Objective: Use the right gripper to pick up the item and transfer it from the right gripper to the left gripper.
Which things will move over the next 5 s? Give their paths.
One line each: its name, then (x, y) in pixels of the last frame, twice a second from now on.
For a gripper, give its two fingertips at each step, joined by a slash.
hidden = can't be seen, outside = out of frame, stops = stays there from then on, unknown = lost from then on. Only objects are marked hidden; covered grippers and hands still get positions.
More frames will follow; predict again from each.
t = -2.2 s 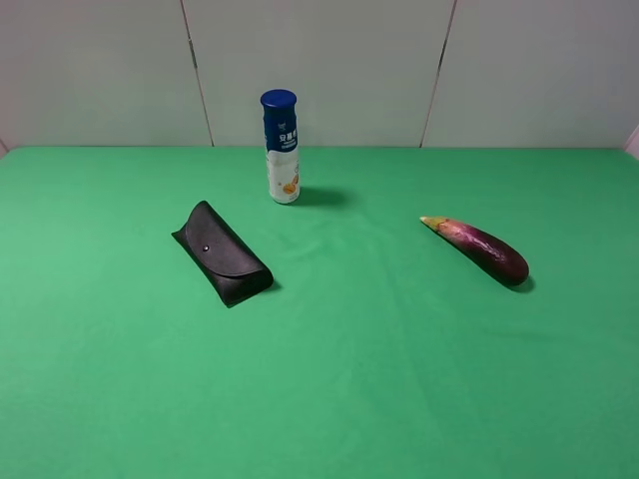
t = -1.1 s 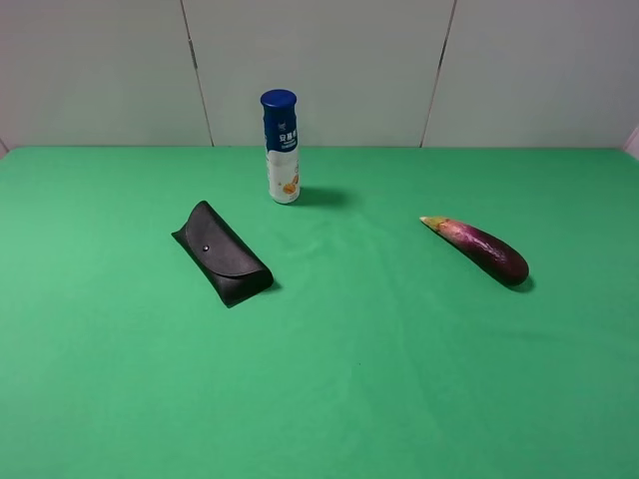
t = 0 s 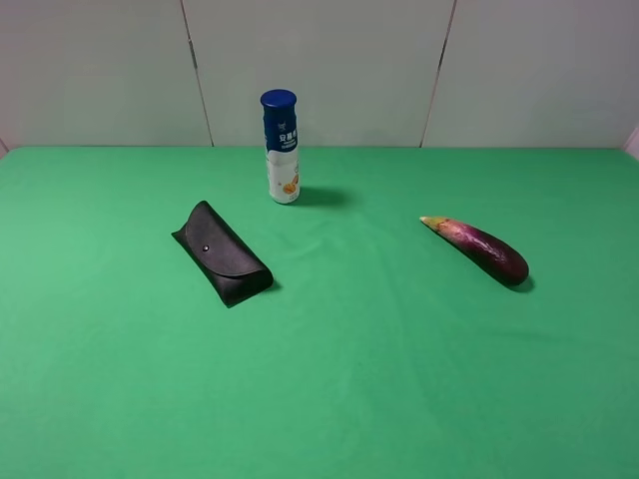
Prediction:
right gripper: outside (621, 203)/(637, 184) (581, 224)/(602, 204) (542, 244)/(566, 223) (508, 261)/(536, 238) (493, 265)/(521, 242) (481, 270)/(510, 247) (482, 276)/(511, 251) (483, 282)/(512, 255) (487, 283)/(513, 257) (497, 276)/(512, 255)

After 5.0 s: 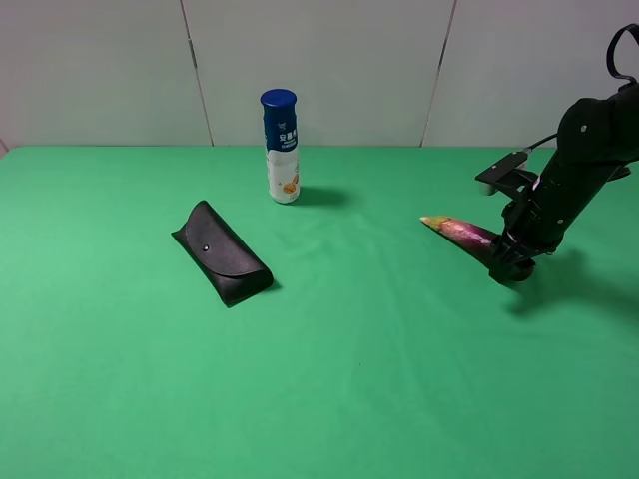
purple eggplant: (483, 245) (490, 229) (489, 208) (468, 212) (434, 234) (398, 258) (362, 282) (350, 276) (346, 260) (342, 245) (344, 247)
right gripper: (497, 276)/(512, 255) (503, 265)/(519, 242) (504, 250)/(519, 223) (491, 258)/(504, 226) (464, 277)/(475, 240) (435, 297)/(444, 256) (406, 317)/(413, 272) (398, 312)/(404, 264) (397, 299)/(403, 249) (395, 286)/(401, 234) (398, 288)/(404, 237)

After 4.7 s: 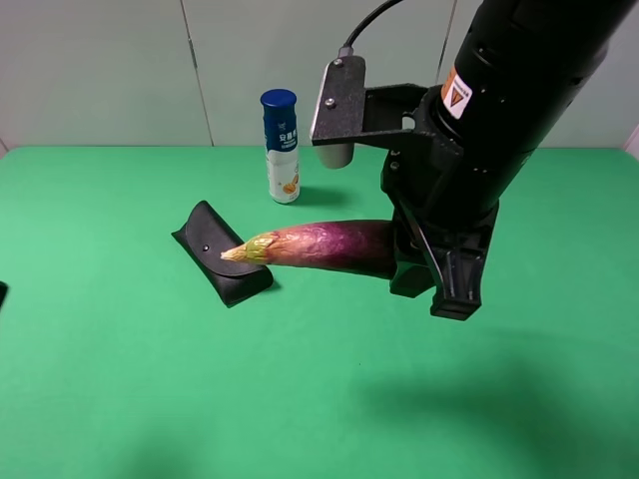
purple eggplant: (344, 247) (344, 247) (344, 247) (344, 247) (342, 246) (334, 245) (326, 244) (318, 240) stops
left gripper: (6, 288)/(0, 195) (113, 303)/(90, 209) (172, 301)/(154, 204) (224, 297)/(214, 197) (272, 291)/(269, 189) (275, 303)/(281, 194) (282, 306)/(294, 197) (291, 300)/(304, 195) (291, 292)/(304, 198) (293, 276)/(303, 201) (295, 259)/(301, 205)
right gripper: (398, 288)/(404, 237) (398, 288)/(404, 237) (398, 288)/(404, 236) (397, 288)/(403, 236) (395, 288)/(401, 235) (388, 287)/(394, 234) (380, 287)/(386, 233) (372, 284)/(380, 229) (368, 282)/(376, 227) stops

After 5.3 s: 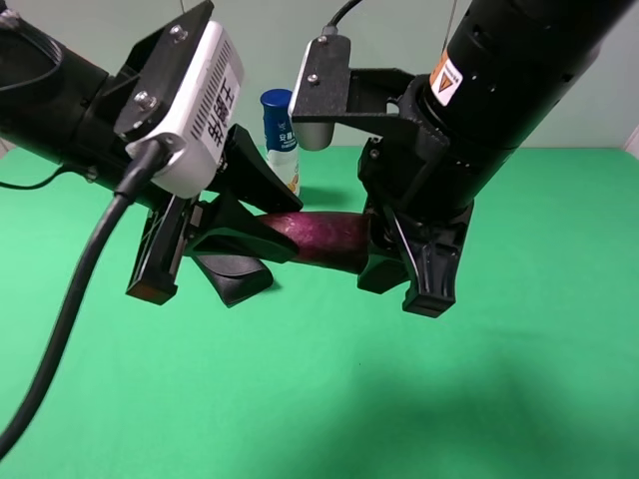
left gripper: (296, 249)/(301, 207) (296, 245)/(300, 202) (296, 251)/(300, 207) (296, 257)/(301, 211) stops
right gripper: (366, 282)/(375, 228) (366, 272)/(375, 216) (343, 270)/(360, 184) (333, 274)/(354, 173) (352, 269)/(375, 161) (417, 243)/(445, 127) (494, 211)/(528, 88) (577, 279)/(615, 158) (613, 343)/(637, 225) (613, 380)/(637, 264) (612, 404)/(637, 289)

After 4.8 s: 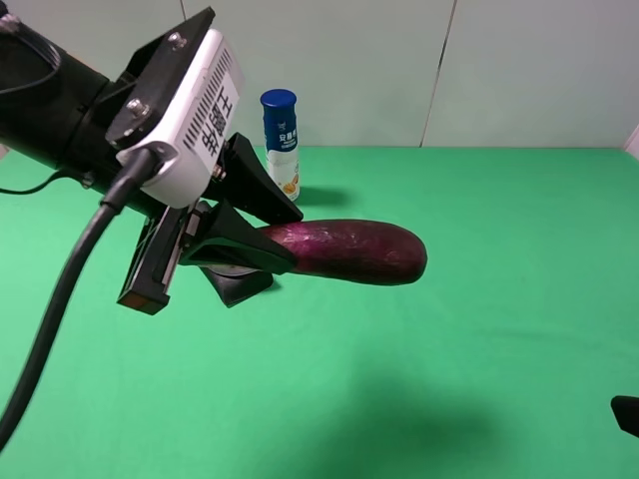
purple eggplant: (316, 249) (323, 239) (326, 224) (311, 157) (270, 166) (205, 221) (117, 221) (98, 222) (98, 242) (98, 243) (96, 251)
left gripper: (295, 262)/(302, 217) (301, 252)/(305, 207) (307, 237)/(308, 197) (303, 168)/(294, 144) (268, 177)/(257, 158) (207, 229)/(198, 211) (125, 226)/(110, 209) (115, 225)/(93, 211) (119, 244)/(93, 234) (119, 246)/(93, 235) (120, 250)/(99, 226)

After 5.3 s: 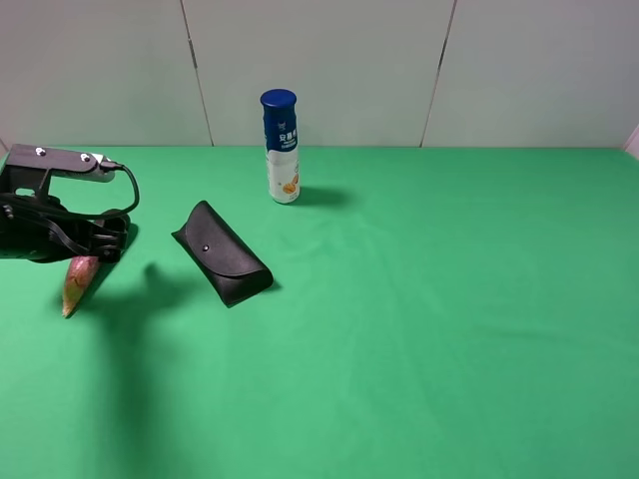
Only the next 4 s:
left gripper: (121, 252)/(104, 219) (129, 237)/(107, 207) (127, 215)/(91, 183) (83, 211)/(26, 171) outside outside outside outside outside

